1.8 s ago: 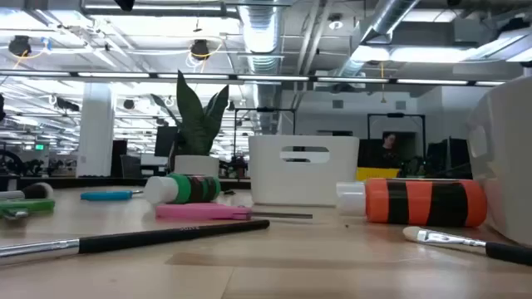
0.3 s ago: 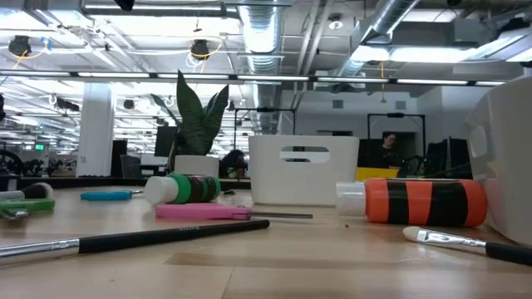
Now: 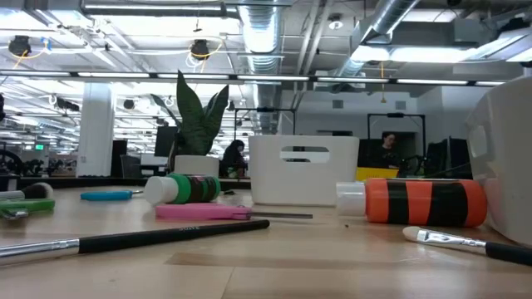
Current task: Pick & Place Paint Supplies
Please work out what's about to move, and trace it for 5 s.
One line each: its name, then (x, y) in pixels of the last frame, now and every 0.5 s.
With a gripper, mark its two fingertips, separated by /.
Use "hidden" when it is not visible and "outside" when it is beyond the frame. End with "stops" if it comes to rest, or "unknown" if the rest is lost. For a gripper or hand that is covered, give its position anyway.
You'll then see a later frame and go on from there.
robot's right gripper: outside outside outside outside outside outside (385, 23)/(398, 26) (401, 125)/(412, 124) (393, 167)/(406, 168) (398, 190)/(411, 189) (395, 195)/(407, 195)

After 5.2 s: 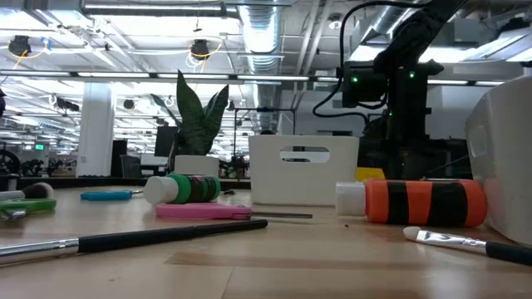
small black-handled brush: hidden hidden hidden (413, 137) (445, 105) hidden hidden hidden hidden hidden hidden
robot's right gripper: (395, 195)/(408, 195) (404, 204)/(416, 204) (405, 200)/(406, 200) (383, 146)/(383, 146) (420, 102)/(420, 102) (427, 22)/(427, 22) outside outside outside outside outside

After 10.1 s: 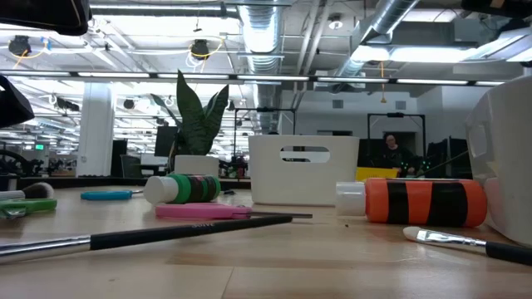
long black brush with silver ferrule: (136, 237) (170, 133) (272, 49) hidden hidden hidden hidden hidden hidden hidden hidden
robot's left gripper: outside (8, 119)/(8, 119) (174, 41)/(174, 41) outside outside outside outside outside (173, 29)/(169, 17) (191, 11)/(191, 1) outside

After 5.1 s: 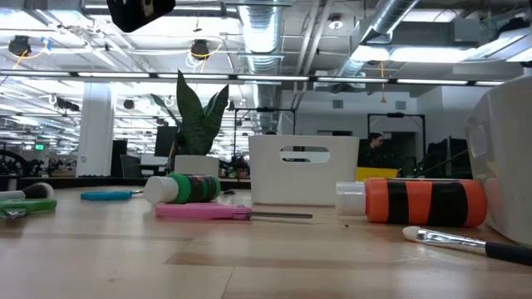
robot's left gripper: outside outside outside outside outside outside outside (191, 91)/(192, 90) (65, 135)/(66, 135) (54, 134)/(57, 135) (7, 171)/(28, 180)

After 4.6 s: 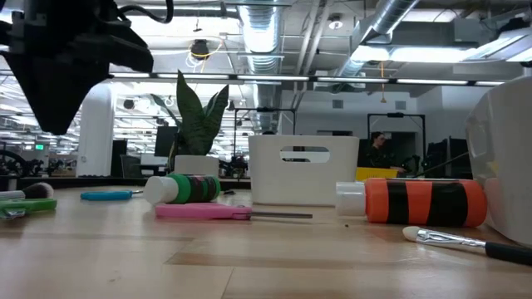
thick brush with fluffy bristles: (17, 194) (17, 194) (17, 194) (17, 194) (17, 194) (22, 190) (63, 150) hidden hidden hidden hidden
green-handled scissors: (22, 208) (22, 208) (22, 208) (23, 208) (24, 208) (29, 208) (51, 208) (32, 215) (19, 213) stops
robot's left gripper: (47, 134)/(54, 136) (8, 175)/(28, 183) (23, 194)/(41, 200) (25, 198)/(39, 203) (33, 200)/(36, 201) (41, 199)/(42, 199) (110, 150)/(110, 150) outside outside outside outside

